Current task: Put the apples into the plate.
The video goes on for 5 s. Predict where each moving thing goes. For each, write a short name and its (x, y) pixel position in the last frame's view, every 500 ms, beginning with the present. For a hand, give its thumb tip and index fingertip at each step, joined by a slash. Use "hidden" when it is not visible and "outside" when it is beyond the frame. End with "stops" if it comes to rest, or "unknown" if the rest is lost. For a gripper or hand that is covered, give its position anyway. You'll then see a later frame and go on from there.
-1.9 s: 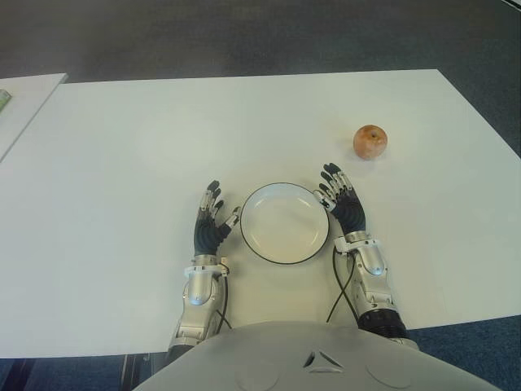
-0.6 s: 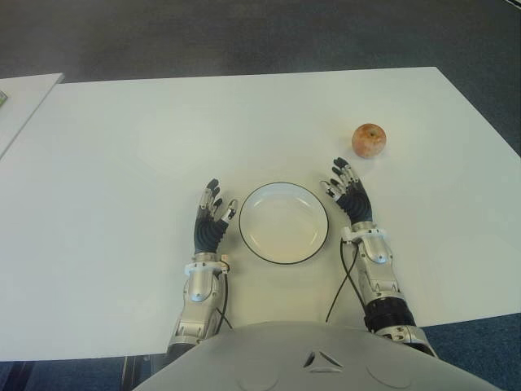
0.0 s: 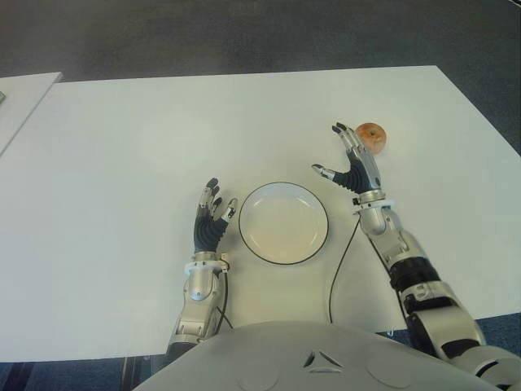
left robot hand: (235, 199)/(215, 179) (237, 198)/(216, 178) (236, 196)/(215, 178) (237, 195)/(215, 177) (233, 194)/(214, 177) (231, 194)/(214, 177) (230, 193)/(214, 177) (230, 195)/(213, 179) (226, 199)/(209, 185) (224, 202)/(207, 189) (224, 205)/(206, 192)
right robot hand: (313, 166)/(333, 126) (310, 160)/(319, 113) (316, 154)/(322, 111) (326, 152)/(335, 113) (336, 151)/(348, 114) (344, 153)/(358, 117) (352, 154)/(367, 121) (357, 153)/(376, 121) (357, 152)/(376, 121) (354, 152)/(374, 121) (351, 152)/(372, 121)

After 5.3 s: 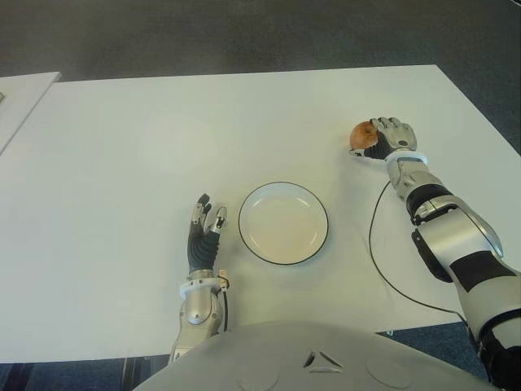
red-yellow apple: (367, 138) (363, 138) (361, 139) (360, 139) (358, 139) (359, 140) (357, 143) (353, 147) (345, 147) (336, 147) (329, 146)
left robot hand: (224, 207)/(206, 195) (223, 209)/(206, 196) (219, 215)/(201, 201) (213, 224)/(193, 208) (209, 224)/(190, 208) (207, 227)/(187, 210) (206, 230)/(185, 212) (205, 232)/(183, 214) (203, 233)/(180, 214) (203, 230)/(179, 211) (202, 229)/(178, 210)
right robot hand: (349, 152)/(370, 121) (340, 152)/(361, 120) (335, 152)/(355, 121) (332, 153)/(353, 122) (329, 152)/(350, 123) (331, 153)/(351, 124) (337, 158)/(356, 127) (343, 163)/(363, 133) (340, 165)/(361, 142) (340, 165)/(359, 144) (340, 164)/(358, 145)

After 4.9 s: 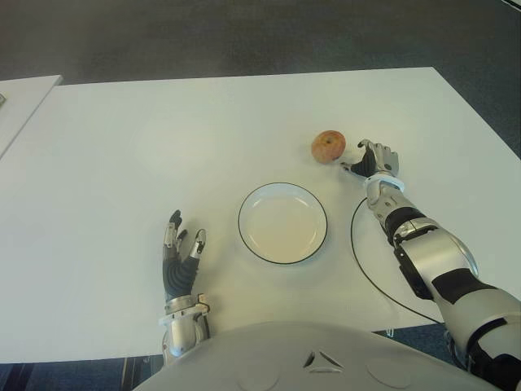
left robot hand: (202, 230)/(178, 210) (201, 226)/(177, 208) (202, 225)/(178, 207) (203, 224)/(178, 205) (203, 219)/(179, 201) (205, 218)/(181, 200) (207, 218)/(183, 200) (209, 217)/(185, 200) (214, 214)/(190, 199) stops
right robot hand: (340, 165)/(358, 145) (341, 164)/(357, 147) (335, 156)/(355, 135) (332, 152)/(353, 135) (329, 153)/(351, 135) (328, 154)/(349, 136) (326, 155)/(347, 136) (323, 154)/(344, 134) (319, 148)/(338, 124) (319, 144)/(336, 118) (320, 142)/(337, 117)

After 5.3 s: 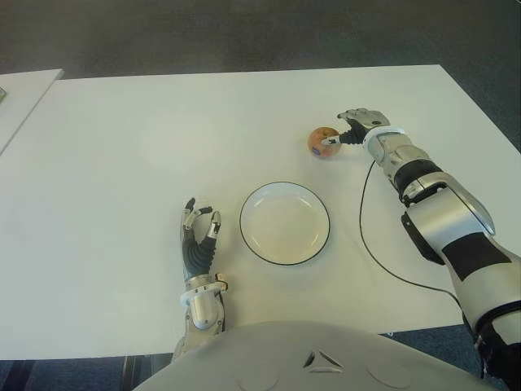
left robot hand: (217, 212)/(194, 198) (217, 212)/(196, 199) (217, 212)/(196, 198) (215, 210)/(195, 196) (215, 209)/(194, 195) (213, 209)/(193, 195) (213, 209)/(190, 195) (212, 212)/(187, 196) (211, 213)/(186, 195) stops
right robot hand: (322, 142)/(337, 116) (316, 141)/(332, 117) (306, 142)/(321, 119) (295, 144)/(309, 120) (289, 146)/(302, 122) (287, 147)/(299, 124) (287, 147)/(300, 124) (292, 151)/(304, 127) stops

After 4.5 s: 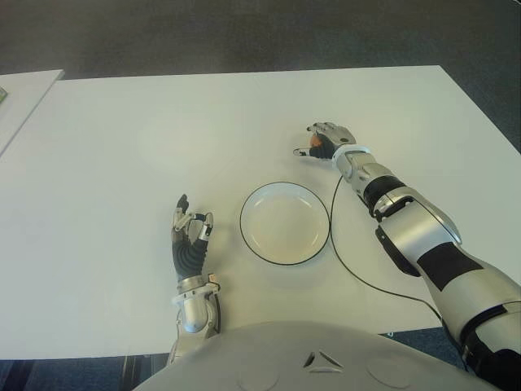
red-yellow apple: (326, 143) (325, 143) (325, 148) (325, 151) (327, 151) (328, 150) (328, 147) (328, 124) (324, 108) (306, 117) (288, 157)
right robot hand: (293, 152)/(307, 129) (292, 152)/(306, 129) (296, 161)/(308, 137) (299, 167)/(310, 143) (299, 166)/(311, 143) (300, 165)/(312, 143) (300, 162)/(312, 139) (301, 143)/(311, 116) (297, 131)/(305, 102) (284, 145)/(284, 112) (278, 191)/(265, 158)

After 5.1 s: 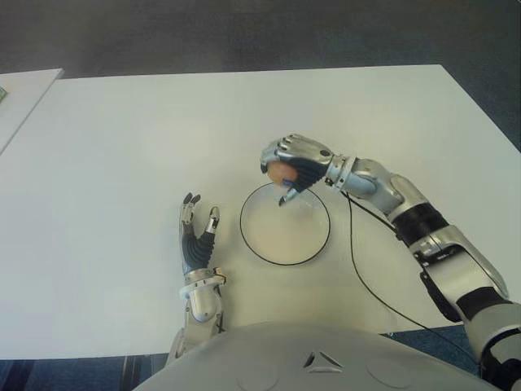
red-yellow apple: (287, 169) (292, 186) (296, 191) (296, 195) (295, 202) (298, 216) (301, 232) (295, 239) (291, 239) (297, 238) (298, 235)
left robot hand: (216, 207)/(190, 193) (214, 207)/(190, 194) (215, 207)/(191, 194) (219, 208)/(195, 193) (220, 207)/(196, 192) (223, 207)/(198, 191) (225, 208)/(201, 191) (226, 207)/(202, 191) (227, 206)/(203, 190) (225, 205)/(199, 190) (221, 207)/(199, 194)
right robot hand: (279, 204)/(264, 171) (295, 226)/(269, 194) (300, 230)/(273, 200) (301, 234)/(274, 204) (295, 246)/(274, 212) (293, 247)/(264, 209) (292, 245)/(252, 202) (291, 242)/(248, 199) (282, 226)/(243, 181) (271, 140)/(252, 106) (324, 144)/(309, 124)

